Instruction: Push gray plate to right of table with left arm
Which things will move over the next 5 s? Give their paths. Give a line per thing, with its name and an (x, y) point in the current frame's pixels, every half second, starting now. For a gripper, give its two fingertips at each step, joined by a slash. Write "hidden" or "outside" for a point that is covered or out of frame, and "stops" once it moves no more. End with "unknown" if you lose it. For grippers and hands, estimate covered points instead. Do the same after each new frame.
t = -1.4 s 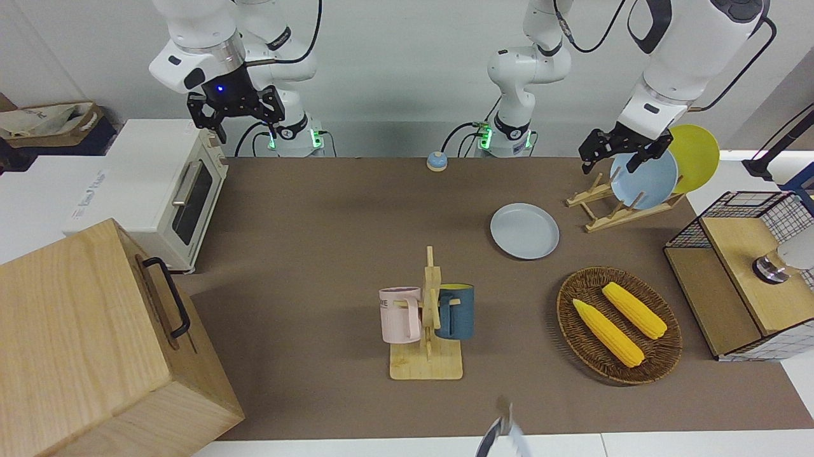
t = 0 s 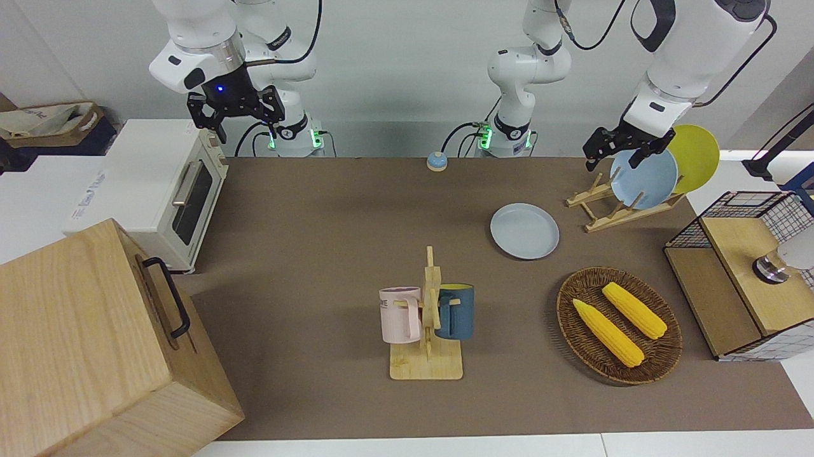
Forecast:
gray plate: (524, 231) (524, 231) (524, 231) (524, 231) (526, 231) (528, 231) (523, 232) (507, 231) (485, 230) (463, 228) (447, 228)
robot's left gripper: (589, 169)/(628, 166) (568, 184)/(603, 180) (551, 208)/(582, 204) (546, 222)/(575, 219) (546, 232)/(565, 229) (554, 232)/(557, 232) (553, 232)/(555, 232) (533, 233)/(535, 232) (507, 230)/(509, 229) (483, 224)/(486, 223) (458, 223)/(460, 222)

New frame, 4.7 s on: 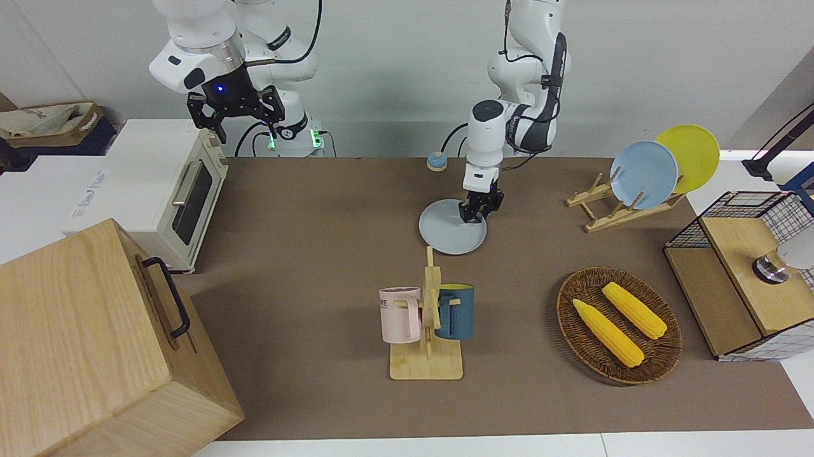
gray plate: (453, 227) (440, 228) (408, 225) (394, 223) (377, 220) stops
robot's left gripper: (472, 224)/(475, 223) (447, 220)/(449, 218) (430, 217)/(433, 215) (416, 216)/(419, 215) (402, 211)/(404, 210) (397, 216)/(406, 211) (395, 216)/(422, 202) (443, 193)/(476, 182) (500, 180)/(537, 172) (543, 165)/(582, 159) (565, 167)/(602, 159)

